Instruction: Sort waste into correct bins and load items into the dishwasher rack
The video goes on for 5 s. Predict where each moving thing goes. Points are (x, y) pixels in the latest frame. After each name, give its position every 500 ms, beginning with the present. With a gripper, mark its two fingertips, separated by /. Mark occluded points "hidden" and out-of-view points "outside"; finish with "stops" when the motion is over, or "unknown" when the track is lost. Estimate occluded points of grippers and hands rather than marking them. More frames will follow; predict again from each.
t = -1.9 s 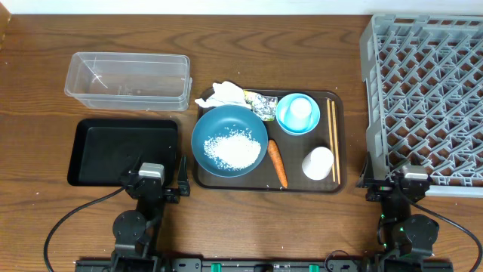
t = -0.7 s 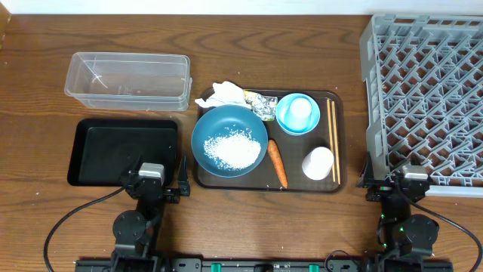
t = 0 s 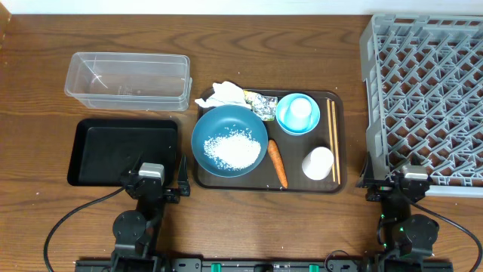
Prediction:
robot's right gripper: (369, 153)/(412, 156) (372, 150)/(416, 153) (380, 146)/(420, 143) (378, 149)/(406, 141) (351, 122)/(383, 114) (315, 129)/(351, 124) (312, 148)/(350, 145) (299, 160)/(335, 155) (302, 162)/(336, 157) (308, 160)/(329, 157) (324, 146)/(347, 146)

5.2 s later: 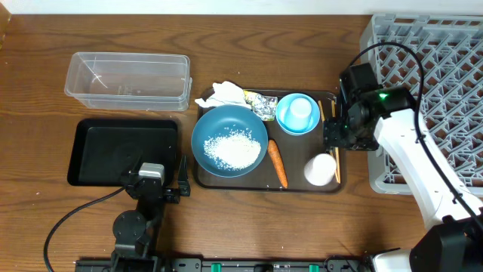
white cup: (320, 169) (323, 173) (323, 174) (331, 159) (381, 118) (475, 73) (462, 103) (458, 110) hidden (460, 110) (460, 110)
robot's right gripper: (325, 142)/(354, 143) (307, 164)/(343, 162) (307, 172)/(338, 171) (315, 171)/(338, 171) (365, 102)/(389, 108) (480, 69)/outside (464, 89)/outside (452, 75)/(480, 99) (349, 73)/(381, 82) (288, 101)/(323, 98) (287, 113)/(315, 112)

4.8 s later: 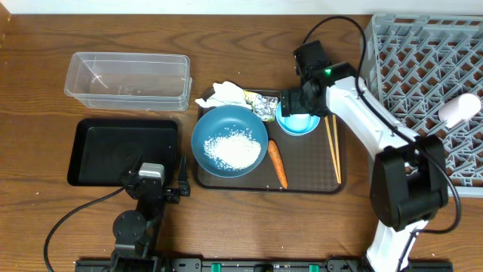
light blue cup: (299, 112) (306, 104) (377, 80) hidden hidden hidden hidden hidden hidden hidden hidden
small light blue bowl: (298, 114) (300, 115) (300, 115) (300, 115) (300, 115) (300, 115) (300, 115) (300, 115) (300, 115) (300, 115) (342, 81)
robot's right gripper: (286, 109)/(319, 107) (291, 114)/(312, 114) (355, 57)/(379, 63) outside outside outside (347, 83)/(376, 93) (290, 112)/(318, 112) (270, 123)/(297, 117) (283, 129)/(294, 125) (286, 95)/(286, 95)

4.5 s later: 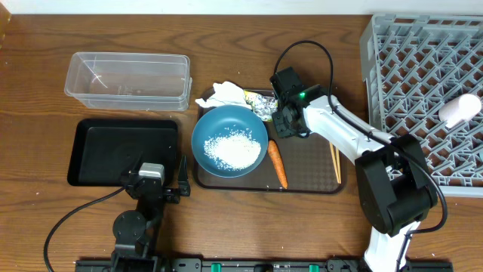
small light blue bowl: (300, 115) (345, 79) (390, 43) (412, 26) (411, 37) (416, 48) (417, 55) stops
robot's right gripper: (284, 128)/(294, 126) (288, 90)/(288, 90) (390, 24)/(390, 24) (410, 25)/(410, 25) (419, 33)/(419, 34) (435, 53)/(434, 58) (478, 54)/outside (376, 58)/(398, 68) (284, 113)/(312, 112) (308, 116)/(341, 116) (309, 124)/(334, 124)

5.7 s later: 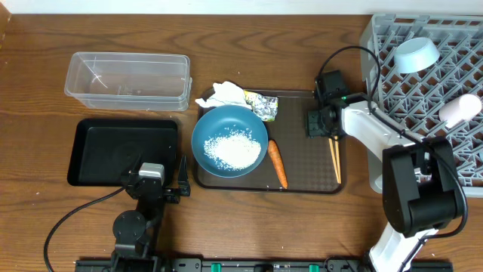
wooden chopstick: (331, 141) (323, 144) (336, 113) (399, 81) (392, 95) (383, 110) stops
wooden chopstick: (337, 142) (337, 142) (337, 142) (337, 142) (337, 142) (337, 142) (337, 142) (337, 142) (333, 143) (328, 145) (360, 115)
robot's right gripper: (309, 128)/(330, 127) (318, 129)/(319, 129) (339, 96)/(339, 96) (404, 64)/(404, 64) (387, 75)/(403, 77) (363, 76)/(393, 80) (314, 118)/(340, 119) (314, 127)/(338, 129) (314, 131)/(338, 132) (324, 134)/(325, 134) (332, 86)/(332, 86)

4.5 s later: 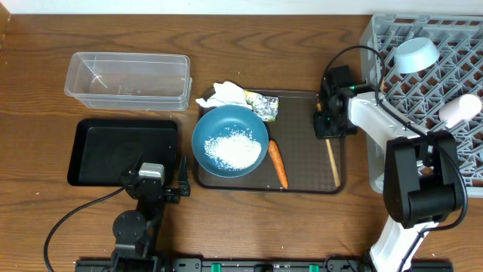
wooden chopstick: (328, 145) (360, 115) (392, 86) (393, 87) (385, 99) hidden (386, 101) stops
robot's left gripper: (146, 149)/(186, 156) (146, 149)/(186, 156) (146, 149)/(186, 156) (146, 149)/(186, 156) (146, 149)/(186, 156) (146, 149)/(186, 156) (146, 149)/(186, 156) (146, 149)/(186, 156) (146, 149)/(186, 156) (177, 153)/(209, 168) (182, 149)/(214, 160)
robot's right gripper: (324, 134)/(325, 134) (332, 86)/(332, 86) (406, 56)/(406, 56) (377, 80)/(406, 82) (337, 75)/(363, 76) (259, 105)/(288, 95) (253, 116)/(283, 106) (309, 85)/(341, 90) stops

